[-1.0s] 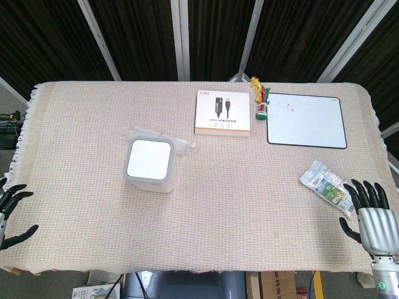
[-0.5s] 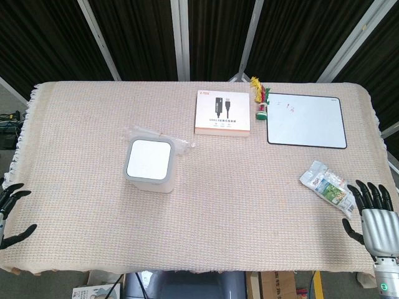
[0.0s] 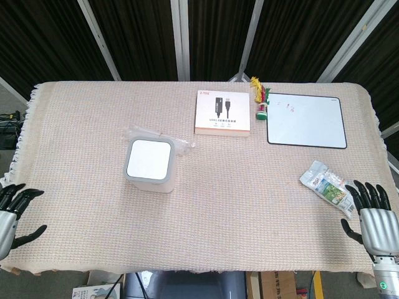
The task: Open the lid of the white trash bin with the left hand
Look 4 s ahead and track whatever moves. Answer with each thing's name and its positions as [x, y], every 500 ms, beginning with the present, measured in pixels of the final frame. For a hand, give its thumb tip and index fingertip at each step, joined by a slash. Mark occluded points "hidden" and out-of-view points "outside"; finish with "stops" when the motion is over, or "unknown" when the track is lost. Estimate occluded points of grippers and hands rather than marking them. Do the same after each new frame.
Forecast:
left robot hand: [46, 227]/[43, 192] [70, 205]/[77, 178] [95, 184]/[108, 165] [123, 181]/[138, 165] [136, 183]/[149, 168] [138, 182]/[150, 169] [108, 189]/[119, 163] [76, 210]/[81, 177] [46, 234]/[44, 197]
right robot hand: [343, 220]/[346, 186] [338, 221]/[340, 187] [336, 222]/[338, 188] [337, 222]/[338, 188] [338, 220]/[341, 186] [338, 219]/[341, 186] [335, 220]/[337, 187] stops

